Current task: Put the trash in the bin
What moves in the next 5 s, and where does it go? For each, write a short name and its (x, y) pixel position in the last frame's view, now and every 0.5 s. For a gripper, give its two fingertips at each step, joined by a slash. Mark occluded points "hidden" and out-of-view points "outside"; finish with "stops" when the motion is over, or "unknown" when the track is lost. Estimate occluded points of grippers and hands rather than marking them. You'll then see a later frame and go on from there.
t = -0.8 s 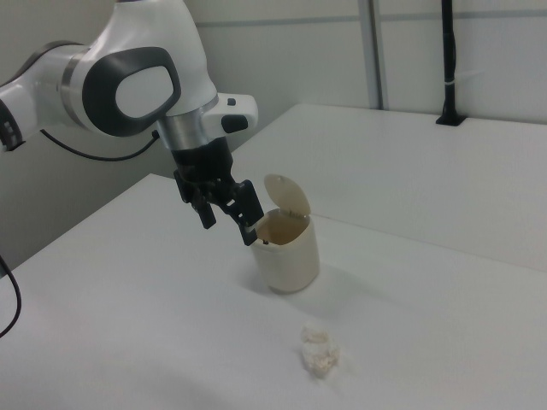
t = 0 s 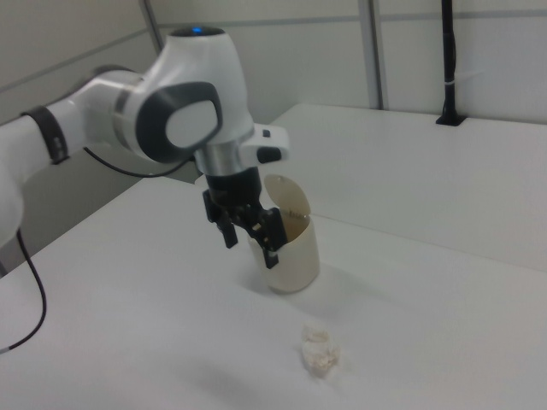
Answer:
crumpled white tissue: (320, 351) (320, 351) (320, 351) (319, 338) (318, 316) (309, 284) (285, 232) (270, 199) hidden hidden hidden
gripper: (271, 264)/(234, 246) (306, 300)/(271, 282) (323, 323)/(289, 305) (316, 333)/(297, 324) (310, 322)/(309, 322) (295, 256)/(294, 256) (251, 195)/(251, 195) (261, 199)/(253, 198) (274, 220)/(248, 215) (256, 234)/(221, 225) (256, 246)/(221, 233)

